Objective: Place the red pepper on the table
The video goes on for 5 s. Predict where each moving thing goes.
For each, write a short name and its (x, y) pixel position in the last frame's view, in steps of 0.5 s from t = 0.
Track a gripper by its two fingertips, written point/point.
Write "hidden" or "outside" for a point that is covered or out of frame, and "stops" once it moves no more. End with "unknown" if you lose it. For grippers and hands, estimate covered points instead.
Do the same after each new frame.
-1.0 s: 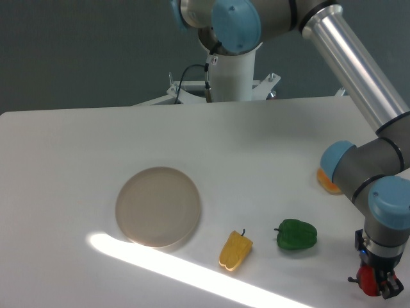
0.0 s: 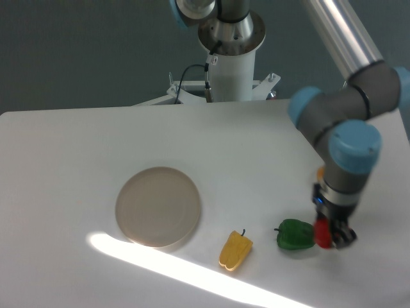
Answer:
red pepper: (329, 233) (295, 189) (267, 168) (255, 175) (249, 178) stops
gripper: (336, 248)/(326, 228) (292, 191)/(283, 173) (272, 176)/(264, 160) (253, 182)/(244, 166) (250, 188)/(244, 172) (250, 188)/(244, 171) (250, 188)/(243, 171) (250, 187)/(243, 170) (249, 188)/(243, 171) (254, 192)/(243, 165) (276, 195)/(262, 167)

